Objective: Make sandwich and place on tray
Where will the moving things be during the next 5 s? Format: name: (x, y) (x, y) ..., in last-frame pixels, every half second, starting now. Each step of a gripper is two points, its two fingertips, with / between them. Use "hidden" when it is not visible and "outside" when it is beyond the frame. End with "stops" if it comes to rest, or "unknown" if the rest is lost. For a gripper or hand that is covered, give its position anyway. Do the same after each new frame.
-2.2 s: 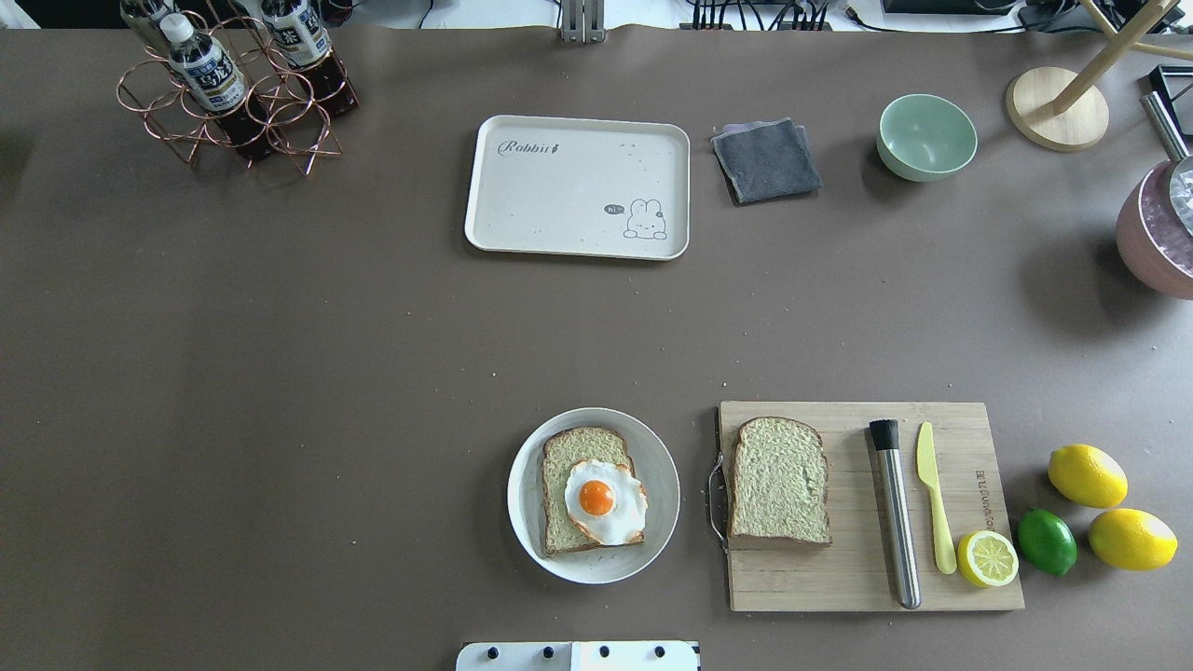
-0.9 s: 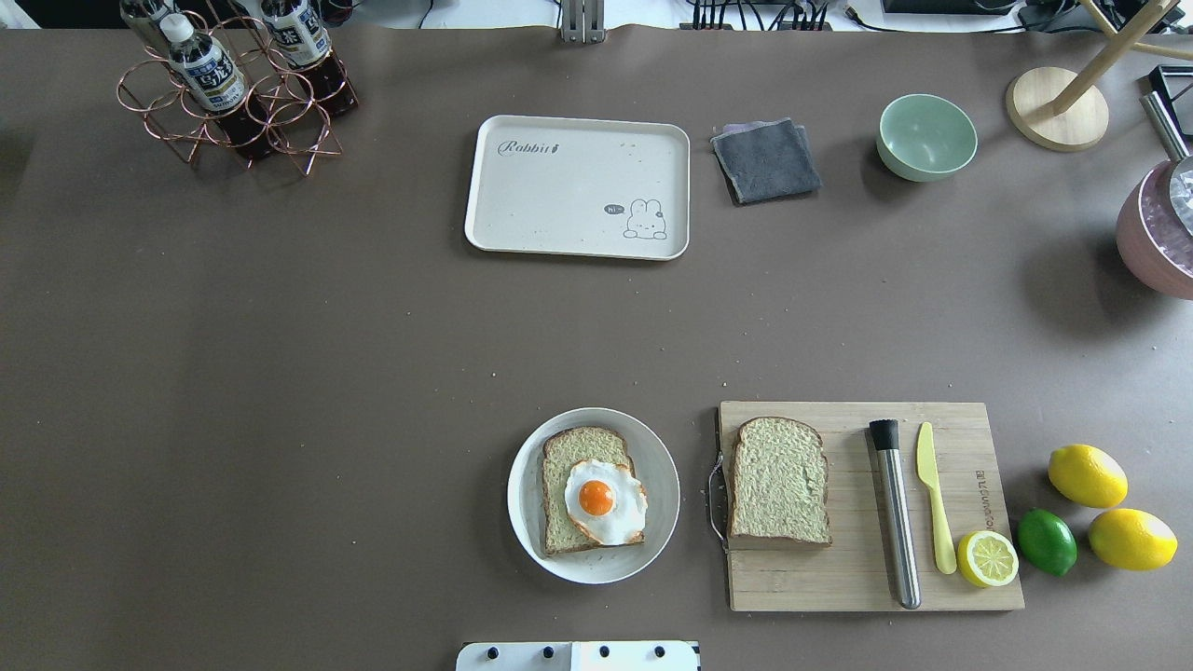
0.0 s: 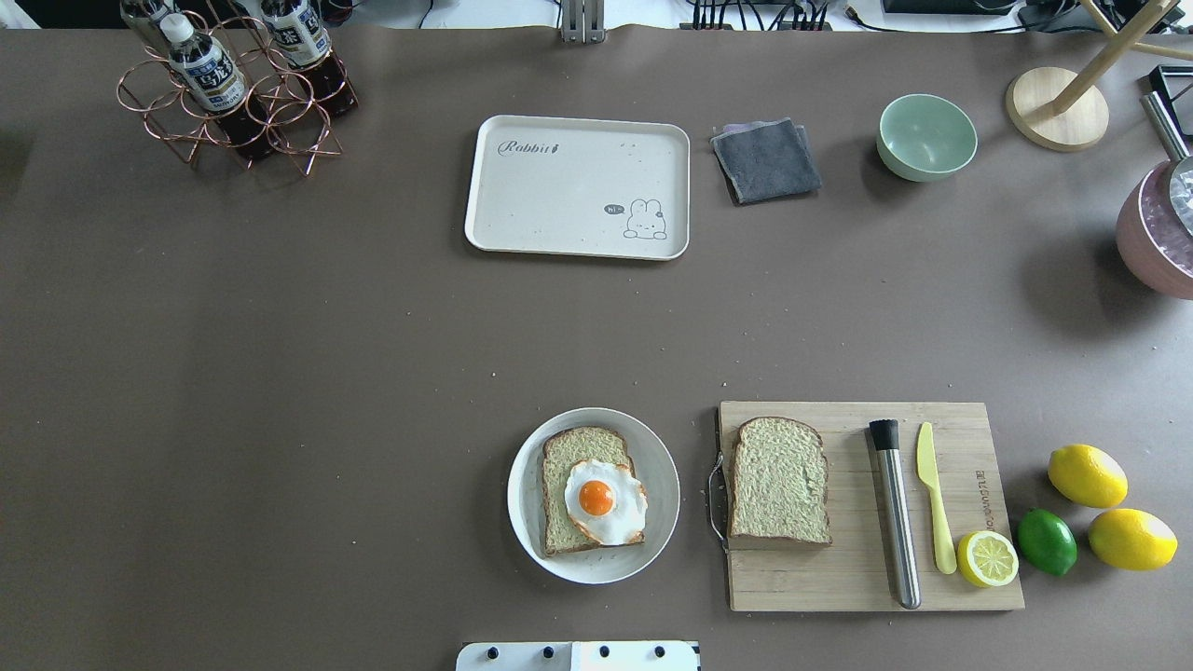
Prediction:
robot's left gripper: outside outside outside outside outside outside outside/(24, 162) (157, 222)/(213, 217) (316, 274)/(373, 262) (352, 277)/(411, 263) (359, 273)/(419, 259)
robot's right gripper: outside outside outside outside outside outside (1101, 266)/(1165, 250) (942, 292)/(1011, 288) (835, 375)/(904, 380) (818, 444)/(879, 455) (813, 496)/(851, 504)

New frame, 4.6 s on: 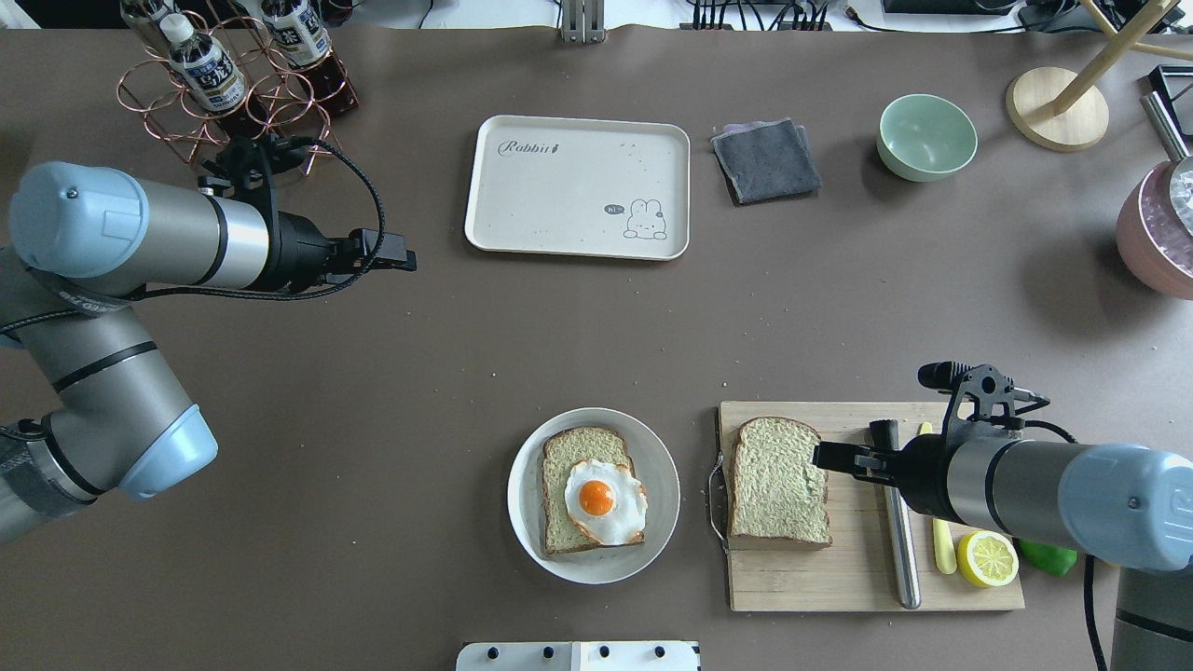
slice of bread: (779, 481) (779, 481) (779, 481) (779, 481) (779, 481) (776, 473) (761, 463) (696, 476) (605, 489) (576, 489) (578, 489)
robot's right gripper: (817, 456)/(875, 468) (812, 502)/(850, 510) (809, 520)/(847, 526) (805, 526)/(843, 532) (812, 532)/(828, 534) (817, 524)/(820, 524) (810, 500)/(813, 500) (741, 514)/(745, 514) (635, 530)/(639, 530) (619, 524)/(623, 524) (630, 525)/(634, 525)

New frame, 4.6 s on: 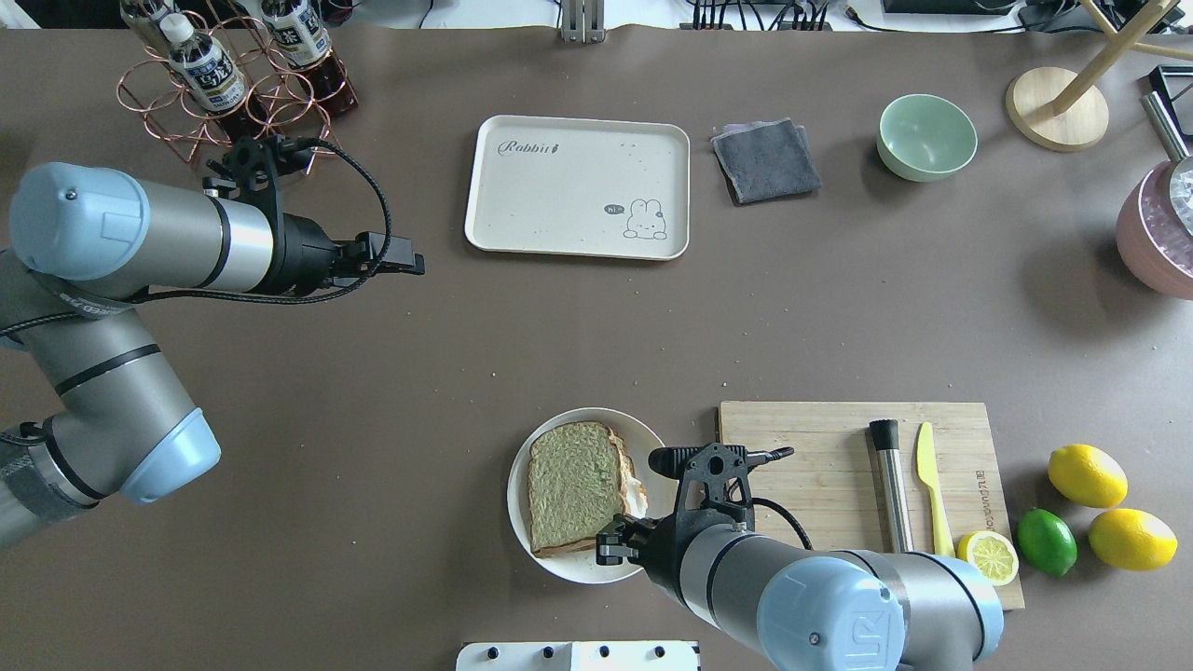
robot's left gripper: (362, 279)/(421, 266) (367, 284)/(426, 271) (369, 286)/(428, 273) (380, 303)/(439, 291) (406, 353)/(465, 340) (444, 420)/(500, 410) (471, 461)/(519, 455) (493, 498)/(530, 496) (517, 502)/(530, 501) (519, 501)/(530, 500) (525, 485)/(527, 485)
robot's right gripper: (622, 524)/(625, 523) (632, 525)/(636, 525) (625, 520)/(650, 518) (664, 405)/(735, 409) (805, 274)/(881, 271) (1014, 193)/(1093, 182) (1136, 190)/outside (1152, 190)/outside (1152, 189)/outside (1156, 186)/outside (1164, 193)/outside

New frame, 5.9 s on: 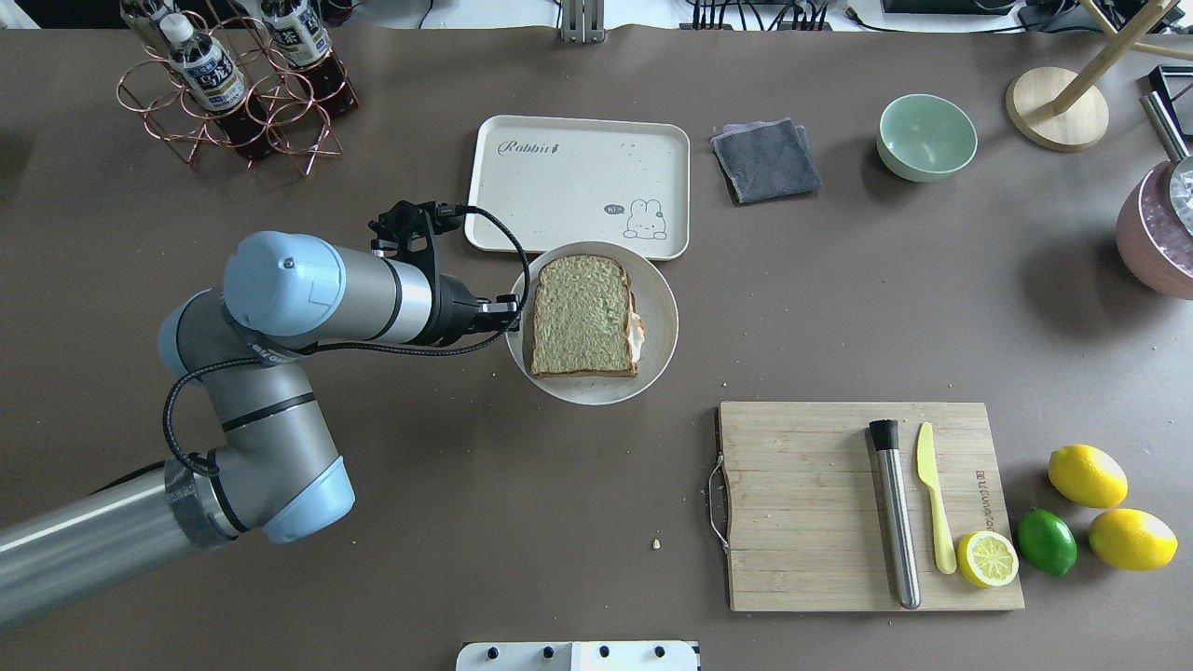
slice of bread: (582, 315) (580, 199) (578, 156) (589, 166) stops
round white plate: (593, 322) (585, 206) (580, 164) (585, 173) stops
slice of bread: (587, 319) (583, 204) (580, 162) (589, 172) stops
fried egg: (604, 330) (594, 212) (589, 169) stops
robot's left gripper: (513, 316)/(516, 316) (511, 206)/(514, 206) (512, 164)/(514, 164) (510, 170)/(536, 166) (482, 152)/(543, 142) (362, 139)/(428, 133) (137, 161)/(209, 171) outside outside outside outside

